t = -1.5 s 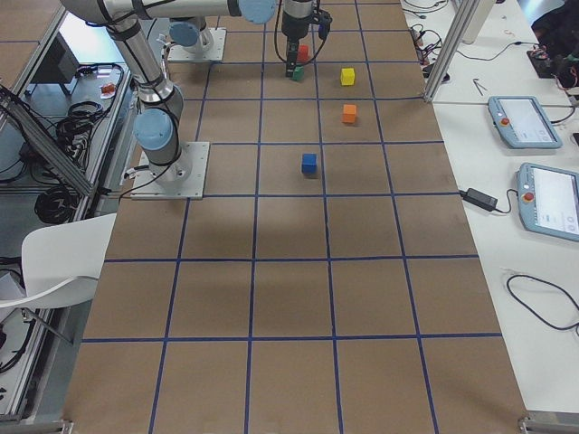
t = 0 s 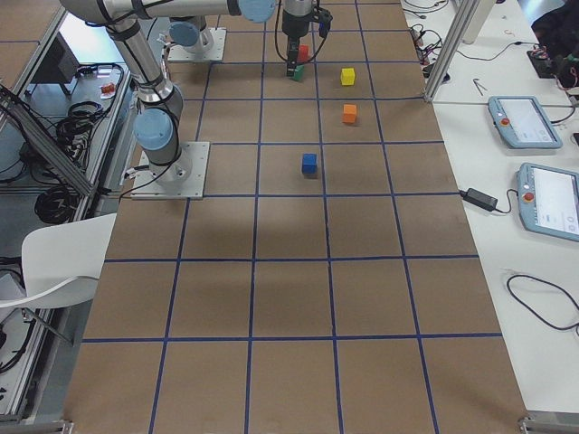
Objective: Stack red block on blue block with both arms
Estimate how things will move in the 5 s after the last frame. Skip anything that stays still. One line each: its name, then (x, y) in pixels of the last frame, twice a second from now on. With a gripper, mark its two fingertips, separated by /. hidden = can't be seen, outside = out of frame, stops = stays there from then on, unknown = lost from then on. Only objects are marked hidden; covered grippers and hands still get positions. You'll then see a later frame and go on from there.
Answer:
robot's left gripper: outside outside outside outside outside outside outside/(316, 1) (306, 21)/(307, 33) (301, 39)/(301, 51) (302, 43)/(301, 54) (305, 43)/(304, 51)

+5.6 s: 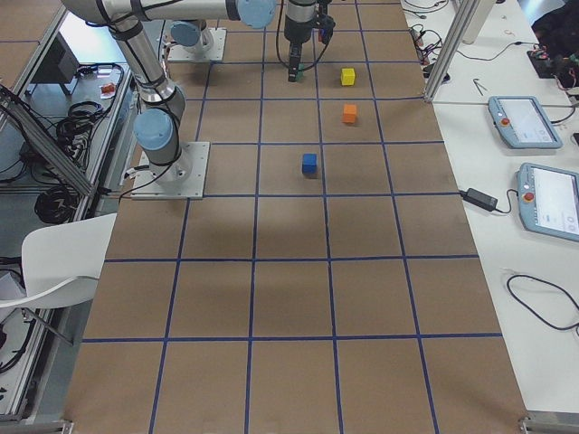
red block: hidden hidden (329, 71) (325, 89) (323, 99) stops
robot's left gripper: (322, 28)/(323, 34) (330, 37)/(331, 44) (328, 64)/(329, 72) (325, 85)/(326, 93) (322, 89)/(323, 100) (330, 64)/(332, 77) (335, 16)/(337, 30) outside outside outside outside
robot's right gripper: (293, 63)/(291, 81) (294, 65)/(292, 83) (294, 65)/(291, 83) (295, 66)/(292, 84) (293, 69)/(290, 88) (292, 70)/(289, 88) (304, 68)/(303, 86) (318, 63)/(318, 80) (321, 67)/(320, 83) (320, 78)/(319, 92) (320, 86)/(319, 100)

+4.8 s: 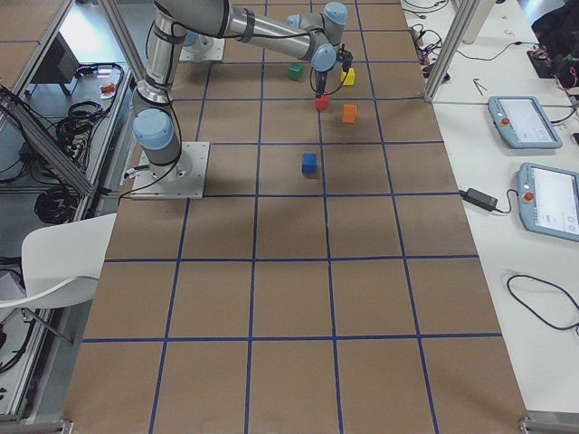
red block: (321, 100) (321, 100) (321, 100) (321, 100) (322, 96) (322, 93) (318, 111) (314, 129) (310, 146) (310, 150) (309, 153)
robot's right gripper: (319, 83)/(318, 98) (322, 88)/(321, 102) (322, 90)/(321, 104) (321, 93)/(320, 106) (323, 92)/(322, 101) (322, 87)/(321, 95) (319, 92)/(318, 101) (315, 115)/(315, 126) (310, 141)/(312, 152) (309, 147)/(311, 157) (308, 146)/(310, 157)

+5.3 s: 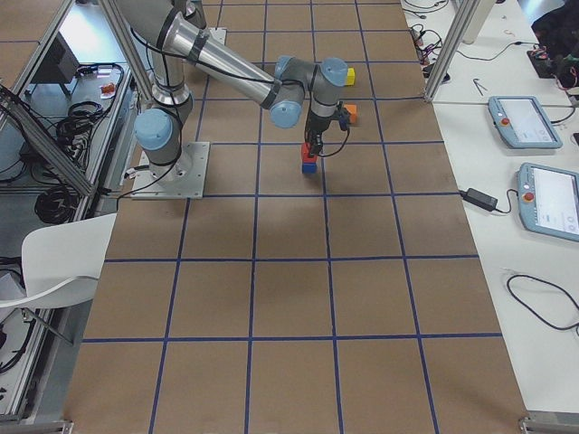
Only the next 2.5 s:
robot's right gripper: (308, 147)/(310, 157) (308, 147)/(310, 158) (308, 143)/(310, 159) (307, 132)/(310, 150) (299, 95)/(302, 114) (295, 68)/(294, 86)

